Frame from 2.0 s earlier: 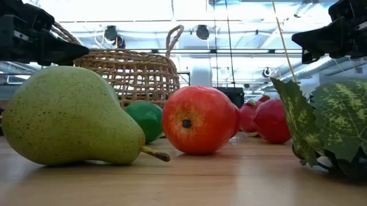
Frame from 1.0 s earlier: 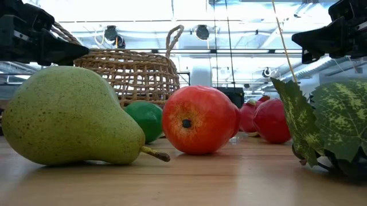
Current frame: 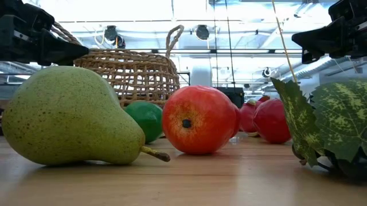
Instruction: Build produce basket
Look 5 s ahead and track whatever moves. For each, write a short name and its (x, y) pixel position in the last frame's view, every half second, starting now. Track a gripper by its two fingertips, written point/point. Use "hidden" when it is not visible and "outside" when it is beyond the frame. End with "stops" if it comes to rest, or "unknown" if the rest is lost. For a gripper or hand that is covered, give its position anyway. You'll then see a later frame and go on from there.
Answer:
robot's left gripper: (88, 52)/(86, 51) (88, 52)/(86, 51) (88, 52)/(86, 51) (88, 52)/(86, 51) (88, 52)/(86, 51) (81, 45)/(81, 45) (72, 28)/(72, 28) outside outside outside outside

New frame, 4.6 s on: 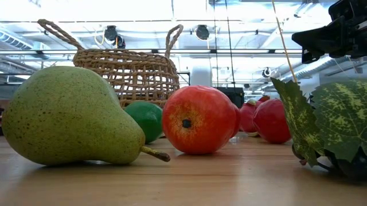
robot's right gripper: (292, 44)/(292, 44) (292, 44)/(292, 44) (294, 18)/(294, 18) outside outside outside outside outside outside outside outside

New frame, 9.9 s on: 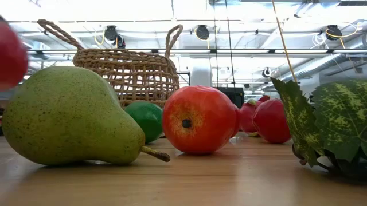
robot's left gripper: outside (59, 6)/outside outside outside outside outside outside outside outside outside outside

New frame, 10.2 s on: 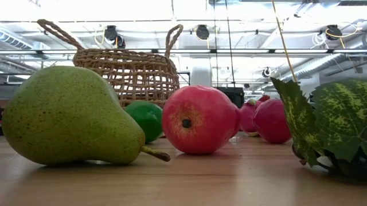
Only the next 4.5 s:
red round fruit: hidden hidden (126, 10) (113, 43) (117, 68) (118, 80) (124, 114) stops
robot's right gripper: outside outside (141, 3)/(141, 3) (129, 40)/(129, 40) (132, 58)/(132, 58) (131, 69)/(132, 69) (129, 67)/(132, 68) (128, 11)/(134, 16) outside outside

